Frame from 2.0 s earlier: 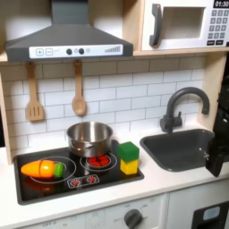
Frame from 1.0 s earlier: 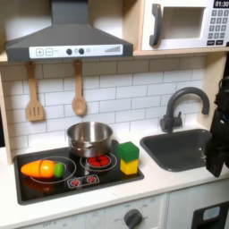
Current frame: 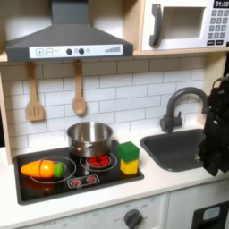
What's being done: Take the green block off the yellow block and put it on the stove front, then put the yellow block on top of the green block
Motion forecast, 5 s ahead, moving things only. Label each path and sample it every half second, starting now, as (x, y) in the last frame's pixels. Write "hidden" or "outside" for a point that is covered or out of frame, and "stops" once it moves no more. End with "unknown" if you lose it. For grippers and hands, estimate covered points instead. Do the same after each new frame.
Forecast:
gripper: (216, 165) (217, 165) (214, 164) (212, 164) (209, 165) (202, 164) (188, 157) (173, 152) (162, 152) (156, 151) (148, 151)

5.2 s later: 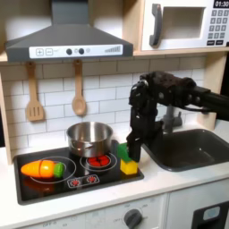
green block: (128, 152) (128, 152) (128, 152) (128, 152) (128, 152) (127, 152) (125, 151) (125, 151) (125, 151) (124, 151) (113, 158)
gripper: (144, 151) (139, 148) (142, 145) (140, 147) (137, 151) (132, 153) (129, 156) (129, 157) (129, 156) (129, 156) (117, 160)

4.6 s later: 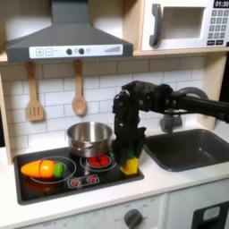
green block: (123, 151) (110, 160) (98, 169) (92, 171) (89, 172) stops
gripper: (127, 156) (114, 162) (103, 172) (97, 177) (93, 178) (94, 178) (98, 173) (104, 163) (112, 154) (119, 157) (119, 156)

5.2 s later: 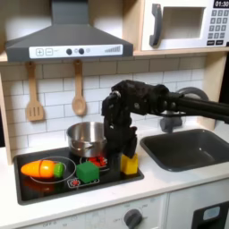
yellow block: (129, 163) (129, 163) (129, 163) (129, 163) (128, 164) (127, 164) (128, 164) (131, 165) (132, 159) (126, 158) (120, 161)
gripper: (120, 158) (124, 158) (128, 156) (133, 153) (131, 155) (127, 159) (127, 160) (129, 160) (131, 153) (126, 153) (119, 156)

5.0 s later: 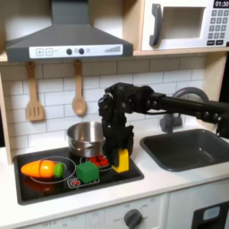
yellow block: (120, 161) (120, 158) (125, 149) (126, 145) (118, 146) (109, 148) (100, 150) (95, 153) (92, 155) (89, 158) (87, 161)
gripper: (119, 156) (118, 154) (123, 145) (127, 138) (118, 142) (110, 142) (100, 144) (93, 146) (91, 149) (89, 152) (86, 156)

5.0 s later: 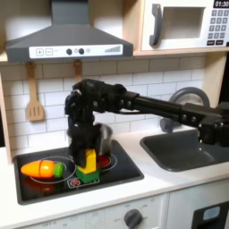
yellow block: (87, 161) (86, 161) (86, 161) (86, 161) (88, 159) (89, 159) (89, 159) (90, 158) (88, 157) (87, 156) (86, 157)
gripper: (86, 156) (84, 156) (84, 155) (87, 154) (87, 153) (87, 153) (88, 153) (88, 152) (85, 151) stops

